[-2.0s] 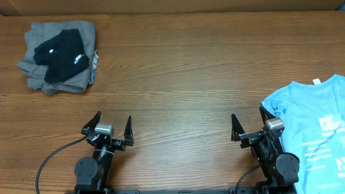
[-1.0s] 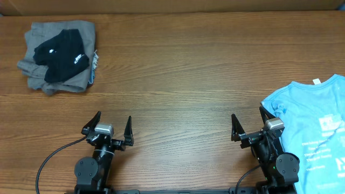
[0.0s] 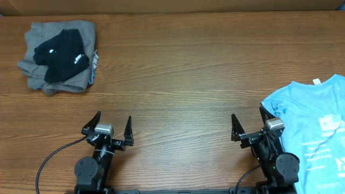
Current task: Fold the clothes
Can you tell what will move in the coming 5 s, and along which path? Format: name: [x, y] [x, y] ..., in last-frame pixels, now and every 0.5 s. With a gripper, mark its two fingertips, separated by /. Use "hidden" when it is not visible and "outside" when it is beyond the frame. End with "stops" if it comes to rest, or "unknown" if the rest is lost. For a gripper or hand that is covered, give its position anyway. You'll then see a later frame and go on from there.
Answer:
robot's left gripper: [100, 112]/[129, 116] [100, 112]/[129, 116] [106, 113]/[133, 119] [91, 98]/[123, 99] [97, 70]/[127, 68] [105, 70]/[134, 69] stops
robot's right gripper: [233, 116]/[260, 108] [233, 116]/[260, 108] [231, 117]/[254, 108] [236, 107]/[261, 107] [237, 66]/[263, 73] [283, 73]/[301, 90] [284, 79]/[295, 91] [288, 79]/[298, 90] [288, 83]/[296, 91] [291, 89]/[292, 90] [306, 72]/[306, 72]

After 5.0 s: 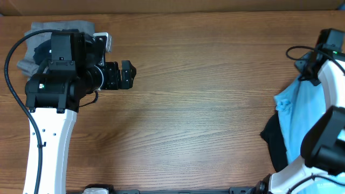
light blue printed t-shirt: [318, 133] [317, 132] [282, 121] [230, 136] [222, 137] [222, 137] [222, 137] [222, 137] [217, 131] [206, 118] [198, 119]
robot's left gripper: [105, 71]/[134, 70] [105, 71]/[134, 70] [98, 66]/[128, 64] [73, 63]/[109, 61] [87, 67]/[121, 68] [176, 60]/[198, 74] [198, 71]/[215, 83] [208, 76]/[220, 83] [207, 76]/[207, 76] [151, 6]/[152, 6] [121, 17]/[131, 19]
robot's right gripper: [306, 72]/[306, 72] [300, 64]/[300, 64] [229, 25]/[229, 25] [139, 64]/[153, 58] [204, 29]/[224, 30] [252, 37]/[273, 44] [250, 59]/[272, 66] [250, 63]/[272, 70] [255, 62]/[281, 72] [281, 52]/[303, 68] [264, 71]/[282, 81]

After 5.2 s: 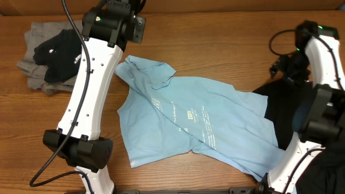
light blue printed t-shirt: [195, 119] [195, 119] [199, 117] [202, 115] [202, 115] [202, 115] [202, 115] [202, 115] [202, 115] [202, 115] [205, 109]
black t-shirt: [306, 135] [306, 135] [318, 138] [327, 140] [327, 140] [327, 141] [329, 143] stops
robot's left gripper: [118, 24]/[130, 27] [129, 31]/[143, 35] [131, 33]/[146, 36] [128, 35]/[149, 40] [126, 36]/[150, 43] [123, 39]/[151, 47] [123, 40]/[151, 47] [121, 43]/[151, 51] [120, 50]/[150, 58] stops
robot's right gripper: [272, 80]/[289, 91] [272, 95]/[283, 107] [329, 100]/[329, 100] outside [319, 89]/[325, 102] [303, 123]/[311, 135] outside [306, 69]/[315, 82] [265, 60]/[279, 66] [261, 71]/[269, 75] [278, 49]/[278, 49]

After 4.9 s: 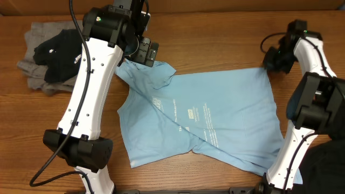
light blue printed t-shirt: [202, 115] [212, 93] [213, 92] [213, 92] [209, 94] [183, 107] [183, 106] [183, 106] [189, 107] [192, 108] [193, 108]
robot's left gripper: [120, 49]/[150, 57] [120, 48]/[150, 56] [113, 72]/[143, 76] [123, 121]/[144, 120] [131, 128]/[131, 128] [92, 137]/[96, 135] [88, 109]/[107, 100] [84, 95]/[107, 84] [84, 94]/[107, 83] [87, 91]/[110, 82] [121, 59]/[144, 62]
robot's right gripper: [267, 68]/[267, 68] [316, 13]/[330, 28] [311, 22]/[327, 40] [320, 18]/[338, 39] [319, 19]/[337, 40] [306, 32]/[323, 52] [270, 76]/[283, 89] [259, 108]/[268, 116] [274, 121]/[274, 121] [294, 114]/[301, 123] [278, 57]/[290, 68]

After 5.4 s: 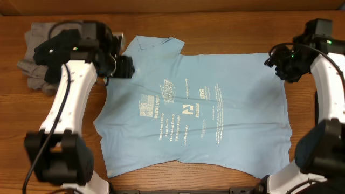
light blue printed t-shirt: [194, 108] [194, 108] [189, 113] [183, 117] stops
robot's left gripper: [118, 73]/[133, 73] [115, 99]/[124, 98] [111, 114]/[115, 113] [93, 139]/[94, 139] [89, 106]/[104, 101] [123, 59]/[138, 59] [124, 61]/[137, 59] [126, 57]/[135, 55] [132, 58]/[132, 58] [123, 42]/[123, 42] [127, 42]/[127, 42]
robot's right gripper: [264, 66]/[276, 75] [269, 99]/[279, 110] [273, 116]/[279, 122] [281, 127]/[285, 131] [272, 91]/[281, 100] [271, 67]/[280, 76] [263, 71]/[273, 81] [263, 73]/[274, 82] [268, 67]/[280, 76] [271, 50]/[282, 58] [261, 60]/[272, 68]

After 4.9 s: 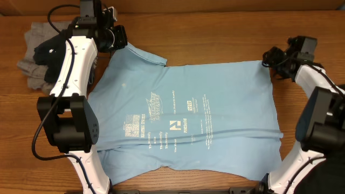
light blue printed t-shirt: [183, 117] [183, 117] [183, 117] [184, 117] [184, 122] [184, 127] [184, 132] stops
robot's left gripper: [126, 41]/[126, 41] [127, 44]/[127, 44] [127, 48]/[128, 48] [121, 49]/[121, 49] [119, 69]/[119, 69] [114, 91]/[114, 90] [109, 93]/[109, 93] [109, 110]/[109, 110] [102, 112]/[115, 109] [113, 108]/[123, 107] [131, 116]/[143, 119]
robot's right gripper: [263, 58]/[274, 65] [255, 58]/[266, 63] [260, 63]/[262, 64] [270, 57]/[270, 57] [274, 72]/[274, 72] [273, 86]/[273, 86] [276, 96]/[276, 96] [278, 103]/[278, 103] [273, 99]/[290, 110] [266, 95]/[279, 104] [272, 87]/[285, 97]

